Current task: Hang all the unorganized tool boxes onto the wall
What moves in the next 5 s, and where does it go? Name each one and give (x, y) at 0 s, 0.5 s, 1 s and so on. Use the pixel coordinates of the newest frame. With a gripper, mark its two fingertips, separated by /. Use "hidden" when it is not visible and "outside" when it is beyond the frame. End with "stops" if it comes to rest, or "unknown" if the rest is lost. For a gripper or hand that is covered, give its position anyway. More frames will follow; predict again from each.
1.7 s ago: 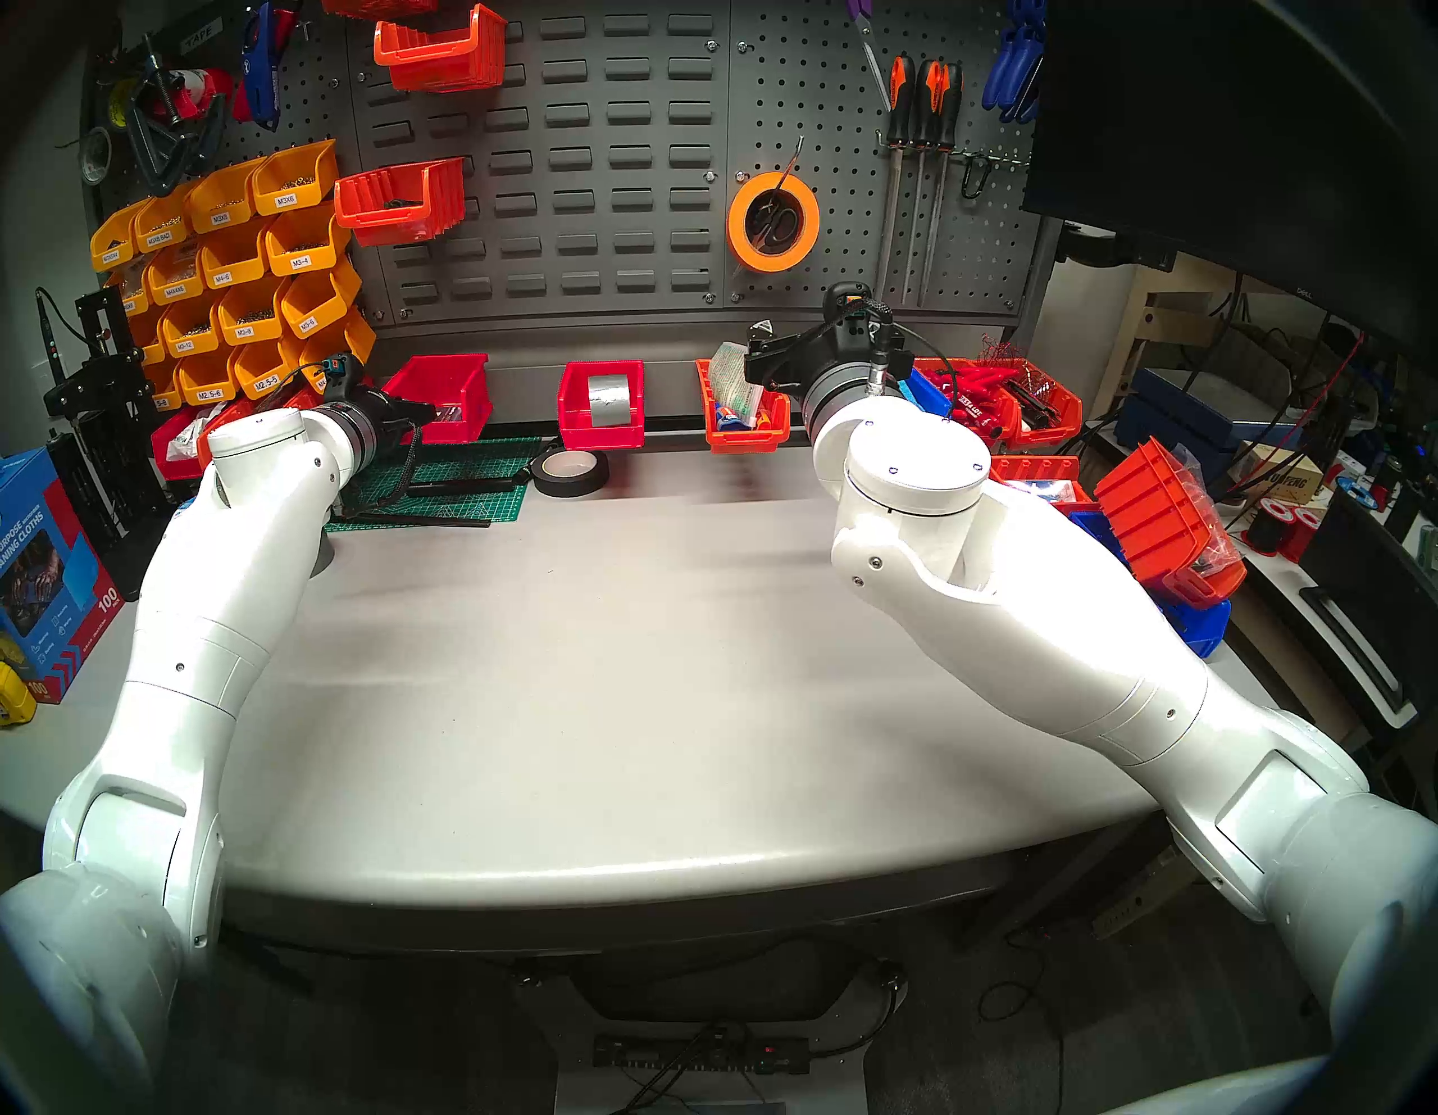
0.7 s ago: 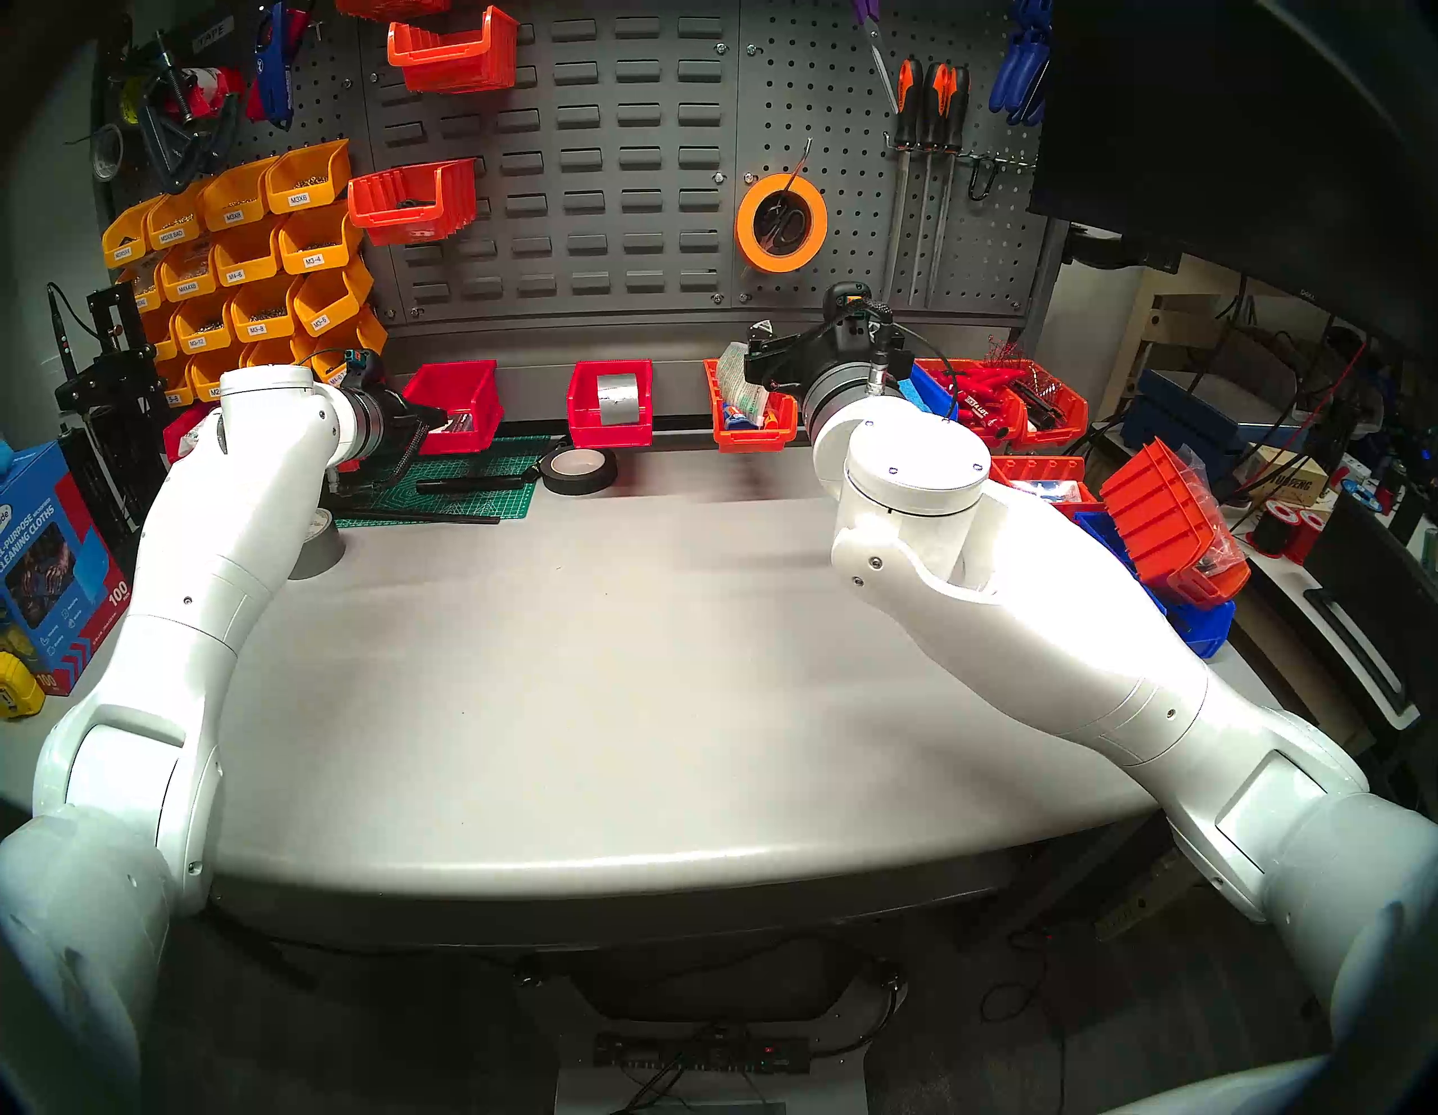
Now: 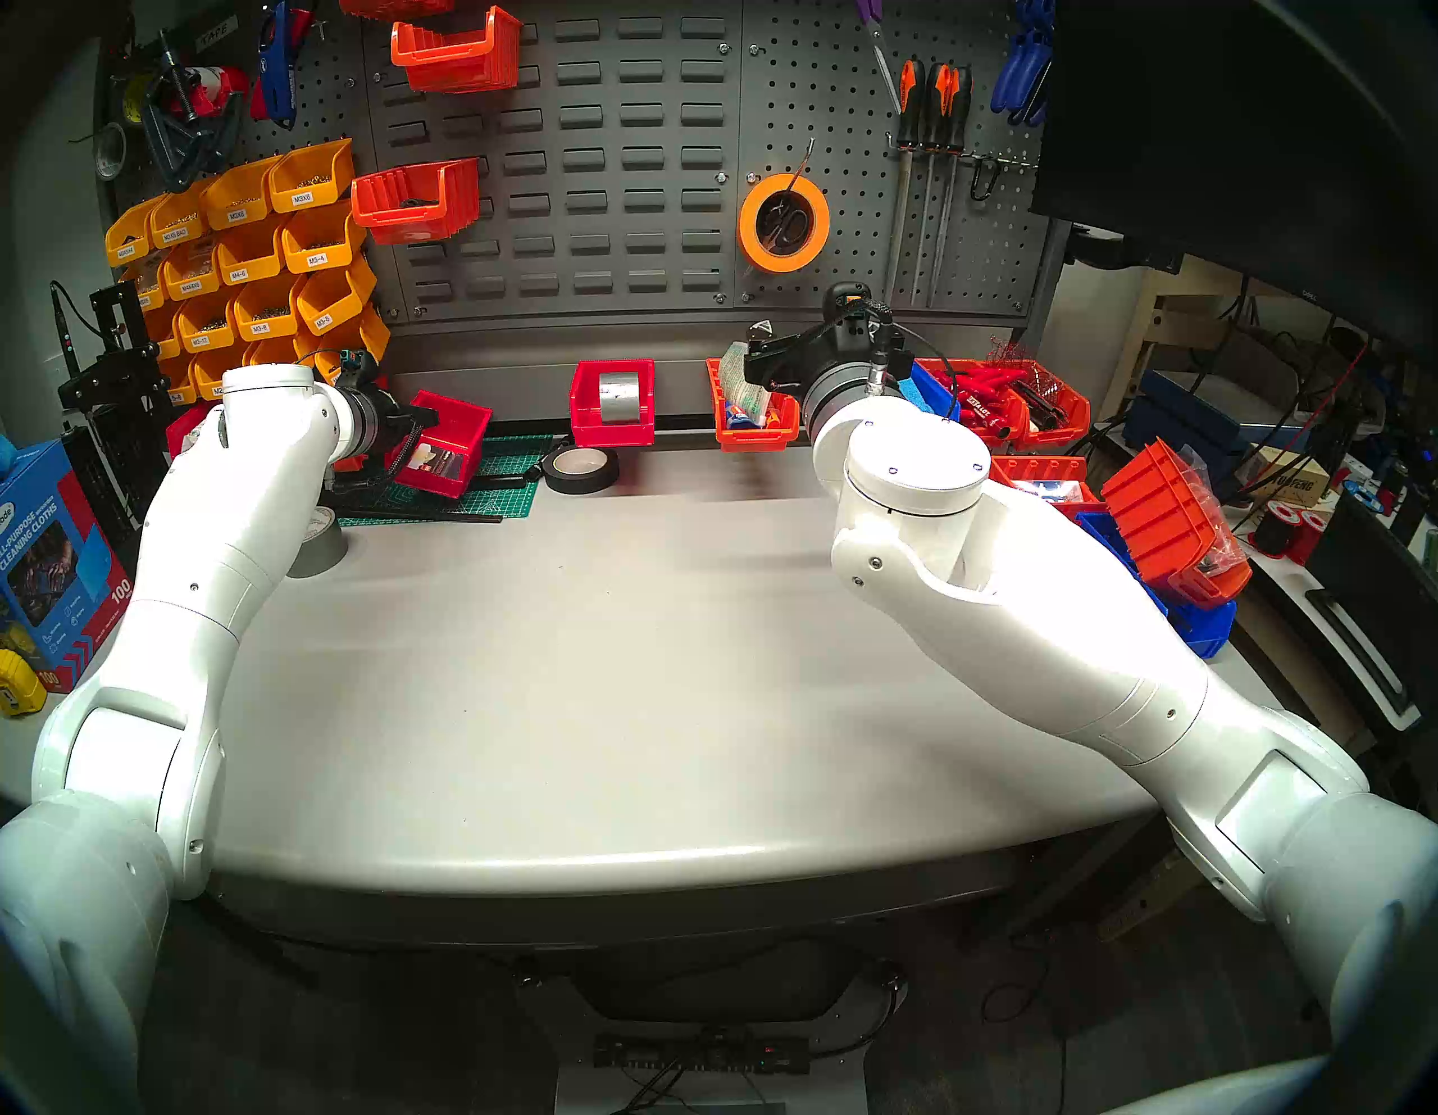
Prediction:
red bin with small parts: (438, 443) (449, 435) (459, 426) (470, 418) (474, 408) (476, 405) (475, 405) (472, 405) (468, 405) (449, 405) (446, 413)
robot's left gripper: (392, 417)/(403, 416) (403, 413)/(405, 413) (431, 421)/(433, 420) (418, 401)/(420, 400) (426, 384)/(428, 383) (426, 382)/(428, 381) (427, 380)/(431, 378) (427, 379)/(431, 379) (424, 377)/(429, 376) (410, 355)/(414, 355) (415, 362)/(417, 362)

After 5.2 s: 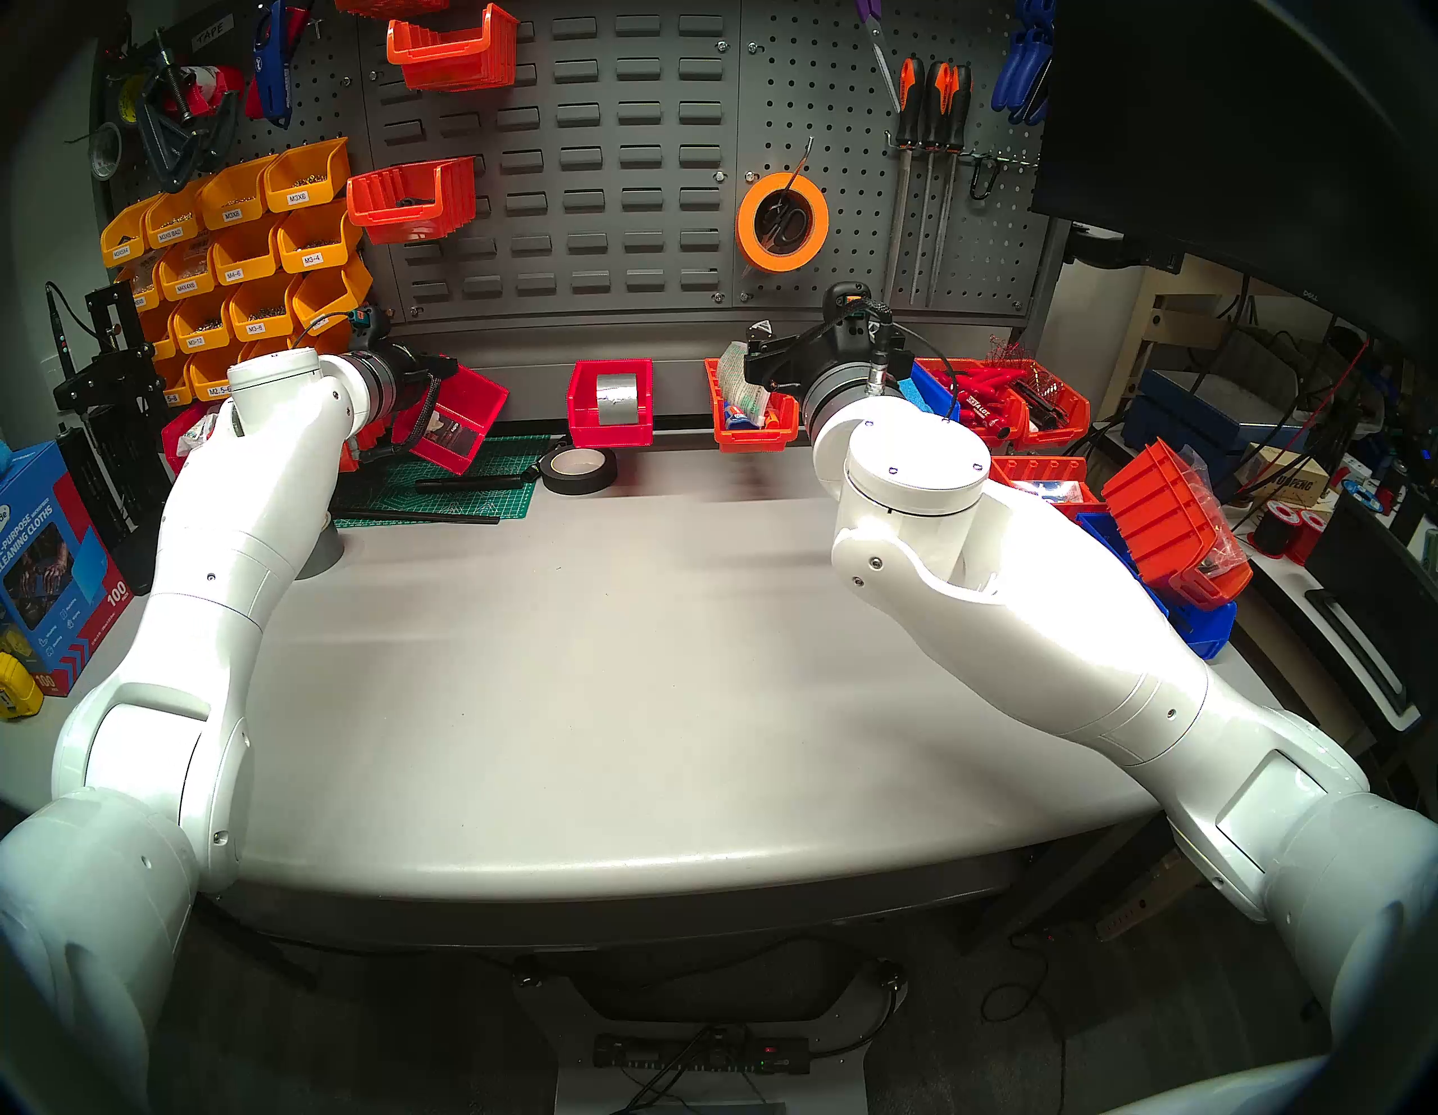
red bin with small parts: (449, 418) (444, 445) (438, 472) stops
robot's left gripper: (418, 363)/(420, 363) (417, 354)/(418, 353) (413, 345)/(415, 344) (422, 371)/(424, 371) (404, 425)/(406, 424) (395, 461)/(398, 461) (385, 480)/(388, 480) (369, 486)/(394, 485) (326, 498)/(387, 494) (337, 494)/(387, 490) (346, 493)/(387, 488)

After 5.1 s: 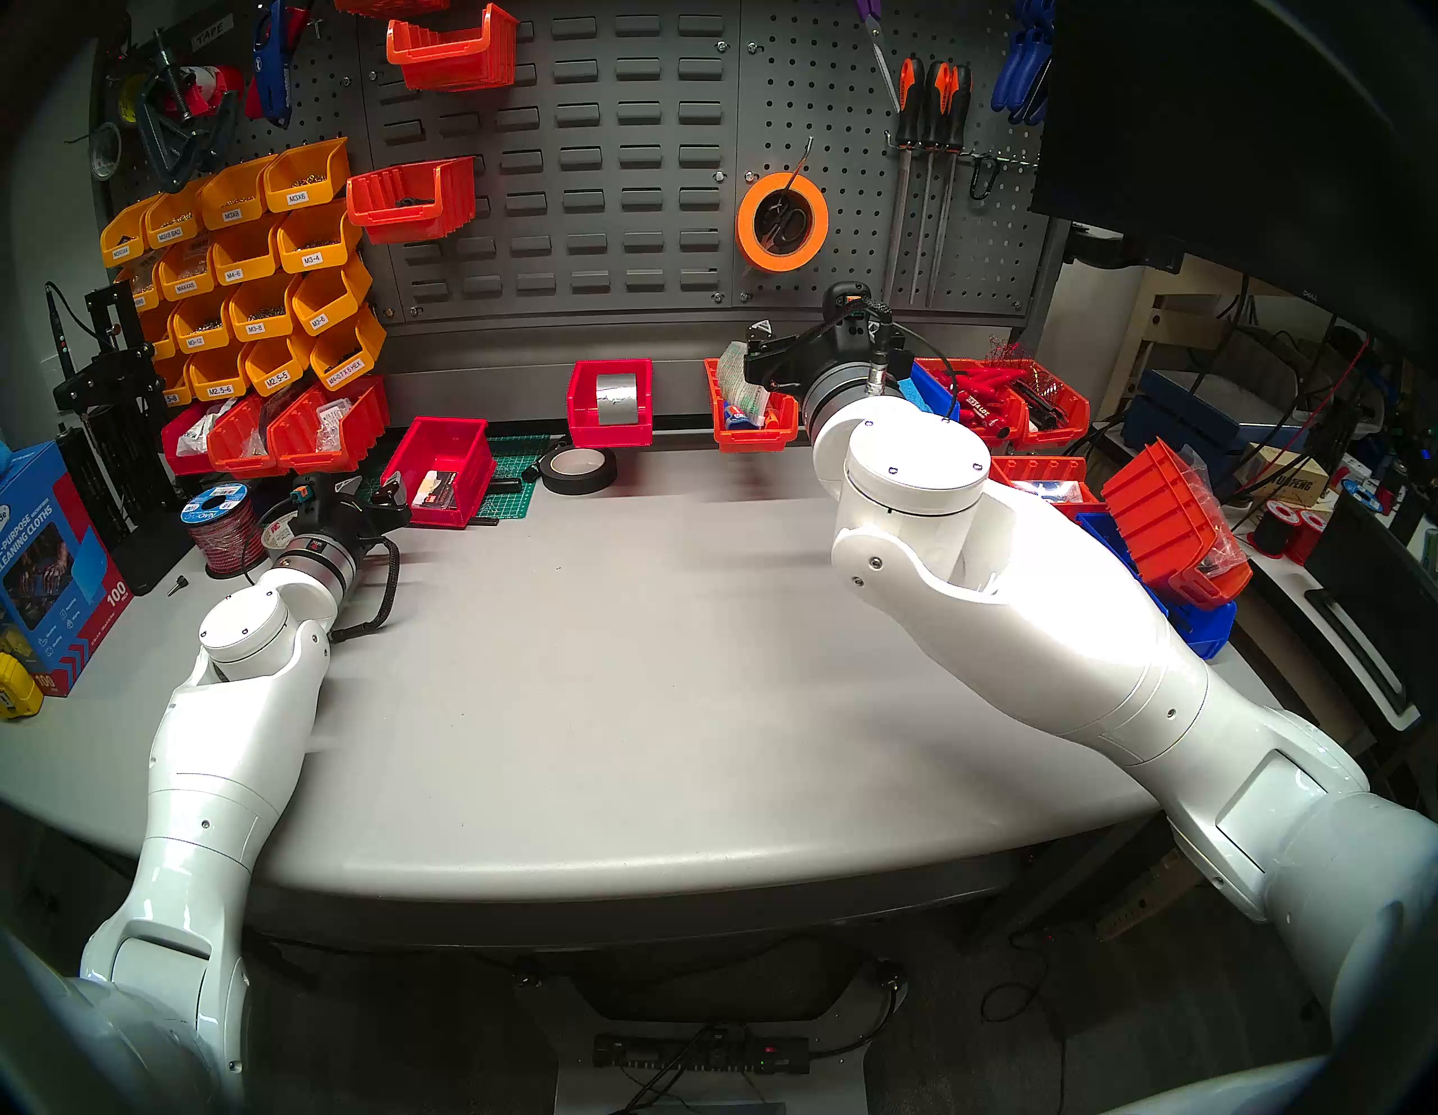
red bin with small parts: (438, 472) (438, 472) (438, 472) (440, 469) (453, 471) (461, 441) (459, 411) (449, 403) (449, 416) (458, 415) (468, 412)
robot's left gripper: (346, 491)/(388, 487) (357, 487)/(397, 482) (375, 480)/(415, 476) (390, 477)/(398, 476) (401, 478)/(404, 477) (419, 443)/(422, 442) (399, 406)/(402, 406) (399, 391)/(401, 390) (400, 403)/(402, 403) (402, 396)/(405, 396) (418, 377)/(421, 376)

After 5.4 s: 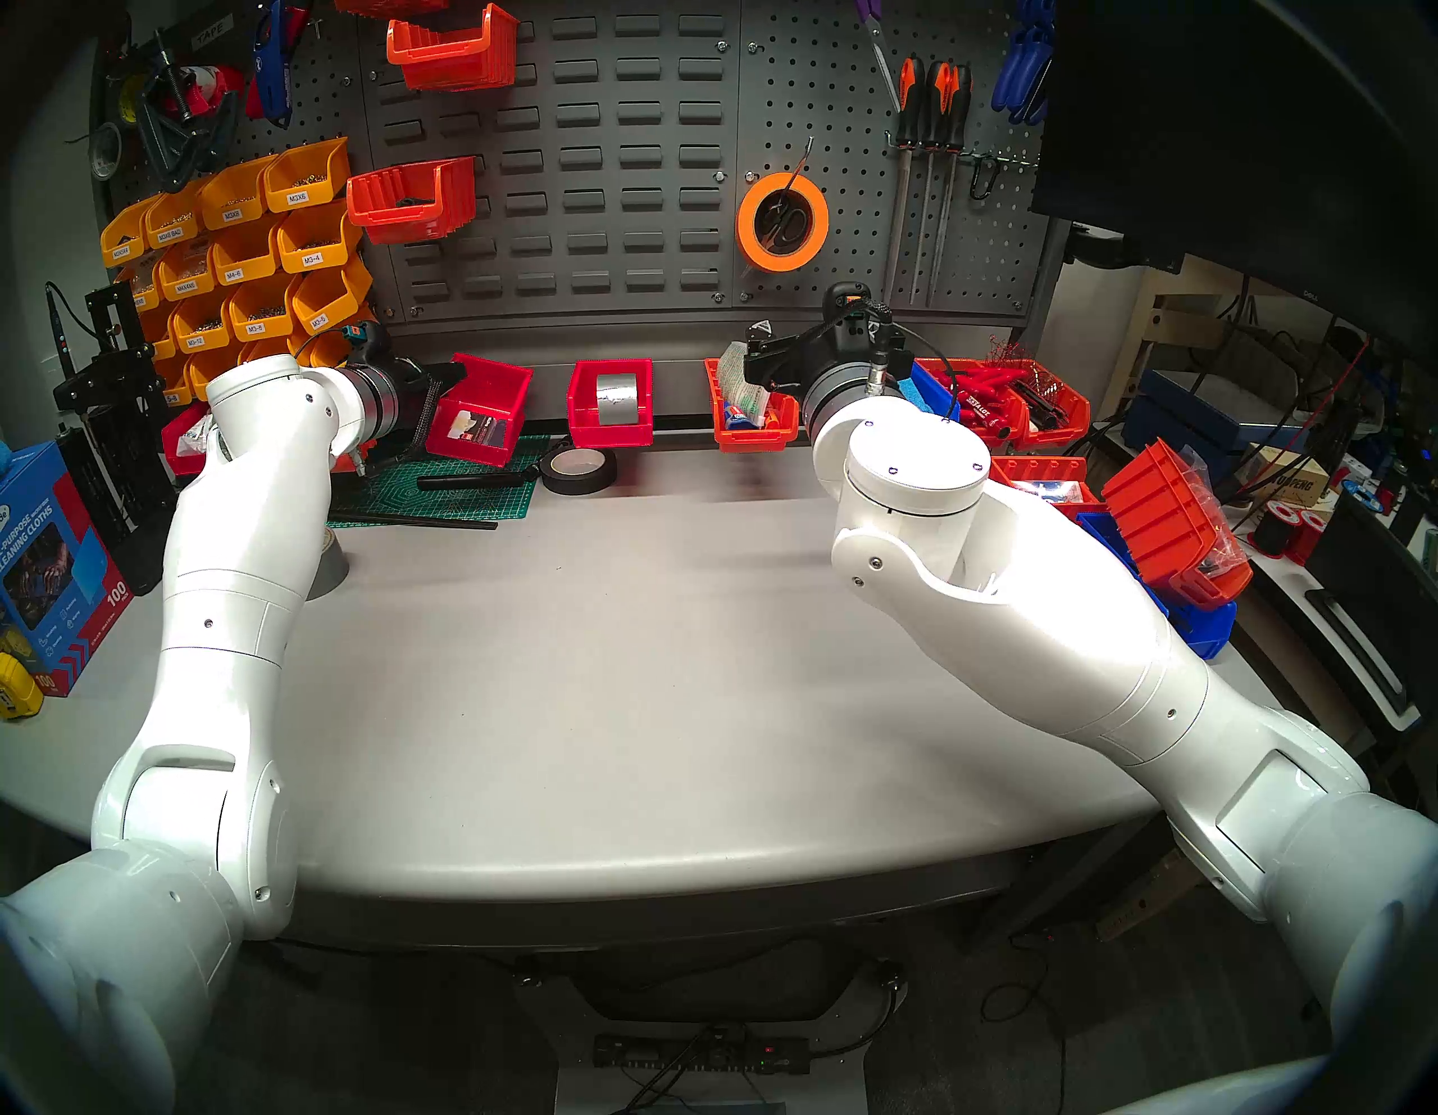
red bin with small parts: (476, 409) (476, 416) (478, 414) (476, 410) (477, 423) (477, 430) (472, 424) (473, 419) (485, 427) (519, 474) (517, 474)
robot's left gripper: (432, 382)/(434, 381) (432, 390)/(434, 388) (432, 383)/(434, 381) (430, 377)/(431, 376) (428, 405)/(429, 404) (429, 409)/(431, 407) (427, 398)/(428, 396) (431, 387)/(432, 385) (443, 393)/(445, 391) (461, 457)/(463, 455) (451, 459)/(463, 456)

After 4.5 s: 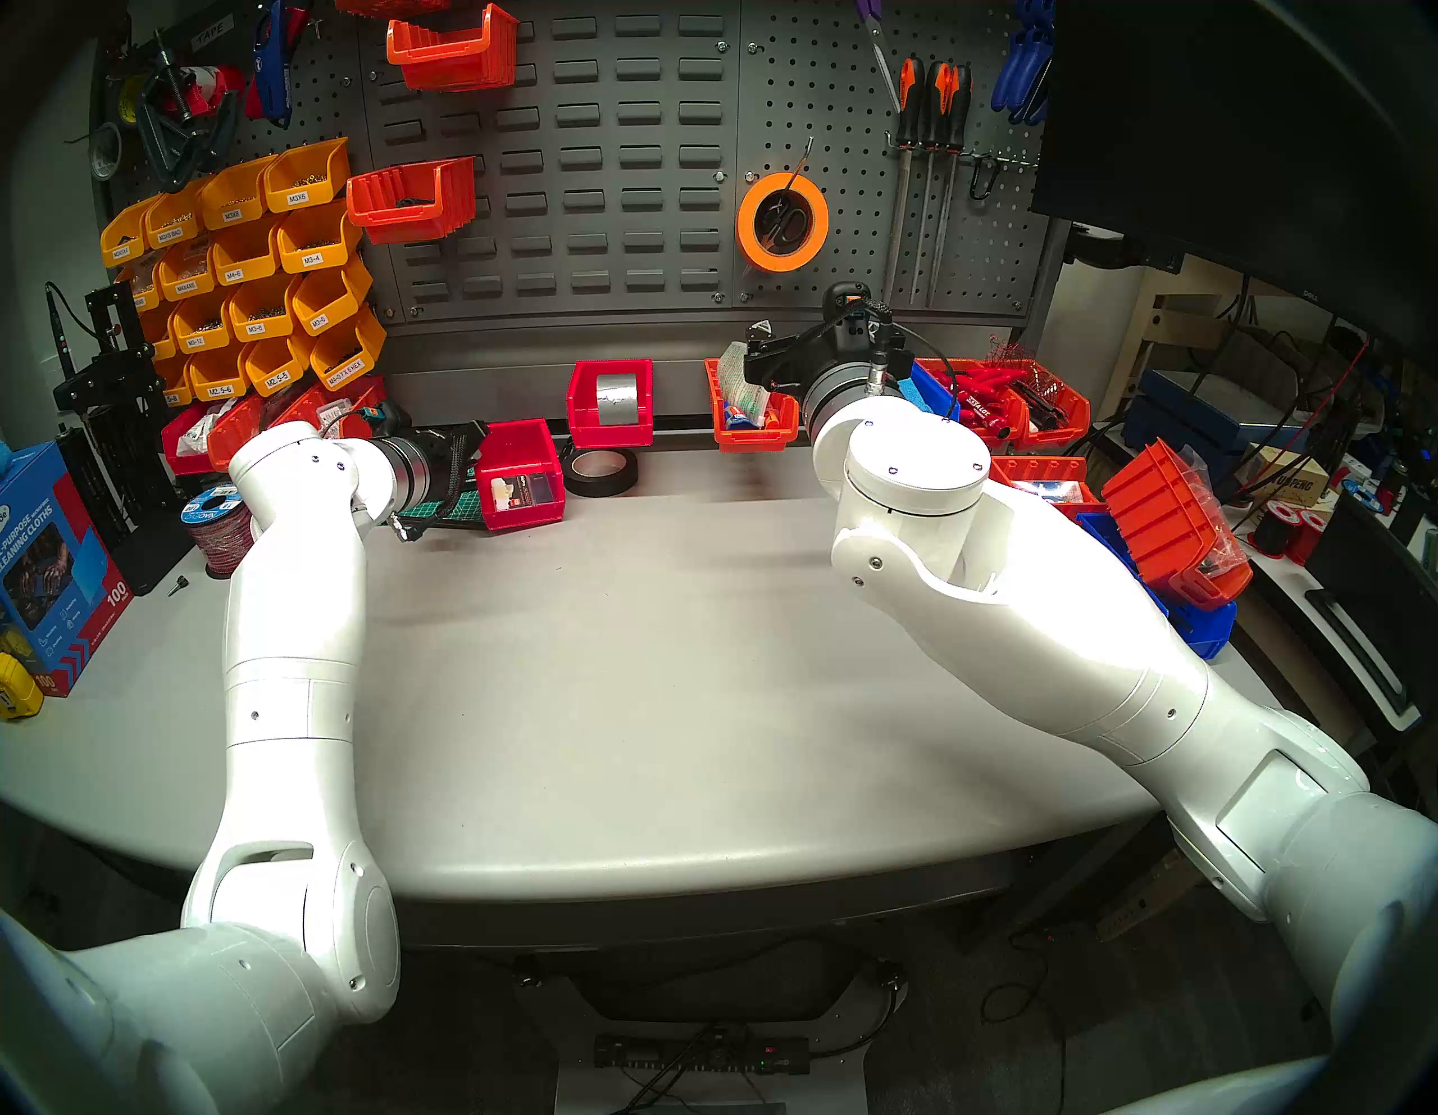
robot's left gripper: (461, 457)/(463, 455) (451, 459)/(463, 456) (418, 428)/(481, 417) (441, 453)/(512, 450) (453, 494)/(530, 491) (443, 511)/(517, 505) (443, 494)/(514, 485) (428, 491)/(497, 482) (449, 507)/(514, 497) (456, 500)/(512, 492) (468, 490)/(486, 488)

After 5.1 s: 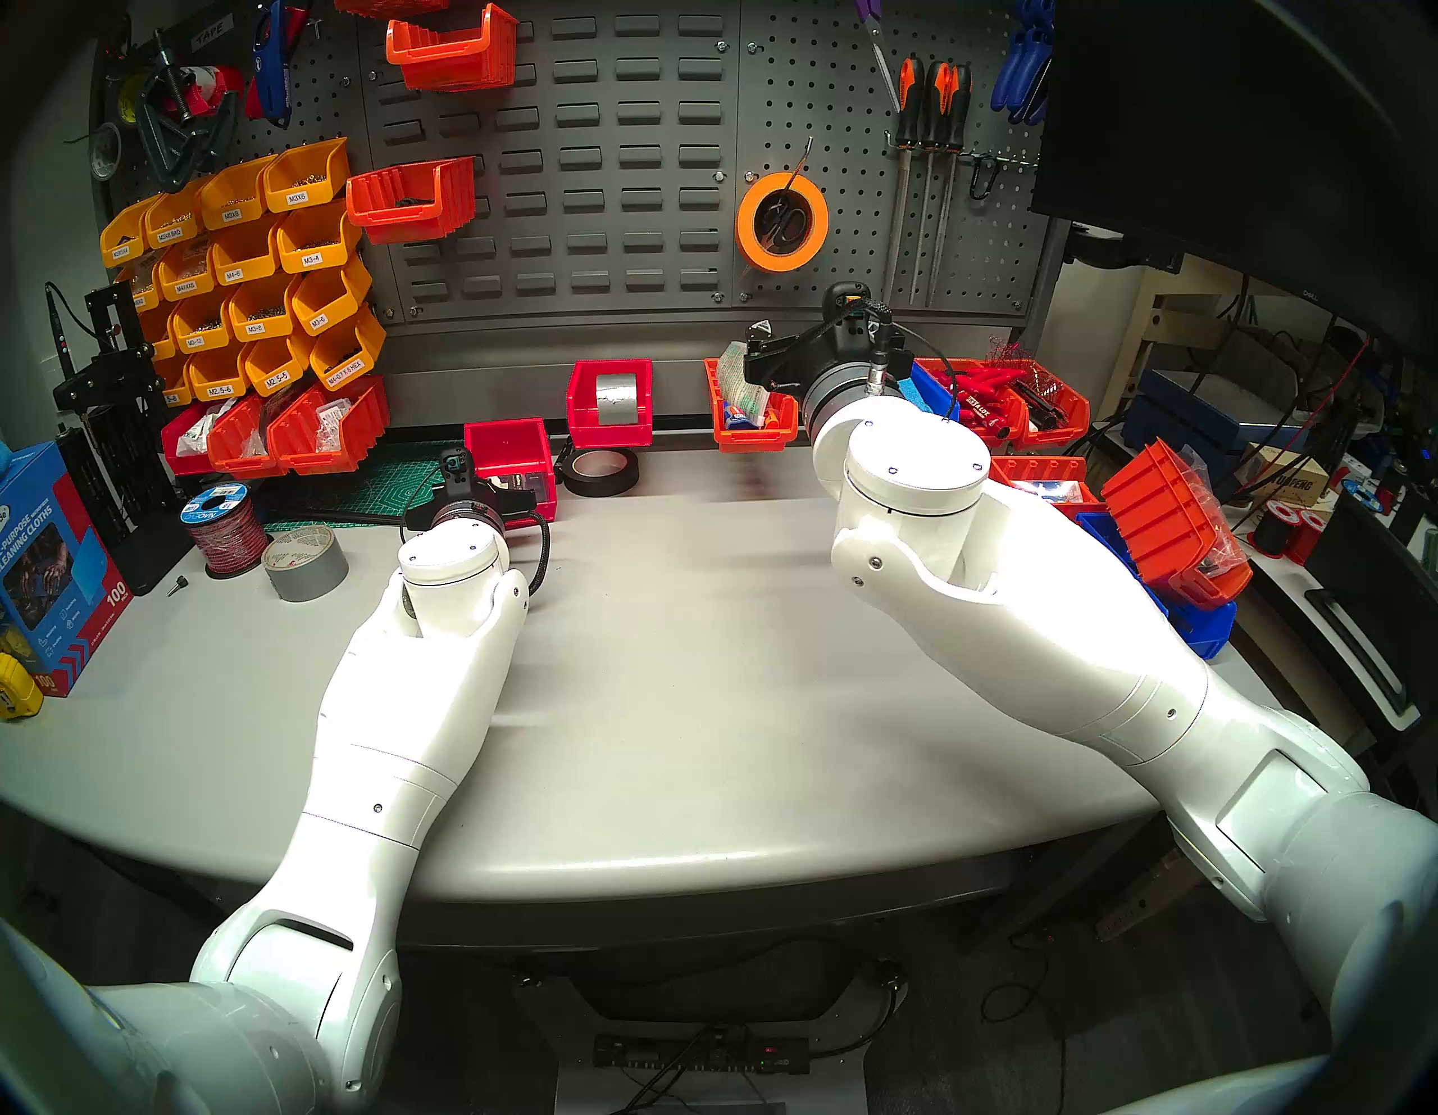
red bin with small parts: (510, 472) (508, 465) (499, 420) (467, 382) (458, 393) (454, 394) (464, 403) (469, 394) (474, 384) (480, 396) (483, 402)
robot's left gripper: (470, 489)/(480, 488) (469, 484)/(474, 483) (460, 443)/(465, 442) (424, 396)/(429, 396) (413, 402)/(418, 401) (409, 399)/(413, 399) (418, 405)/(423, 404) (421, 400)/(428, 399) (430, 381)/(438, 379) (439, 388)/(448, 386) (440, 397)/(448, 396)

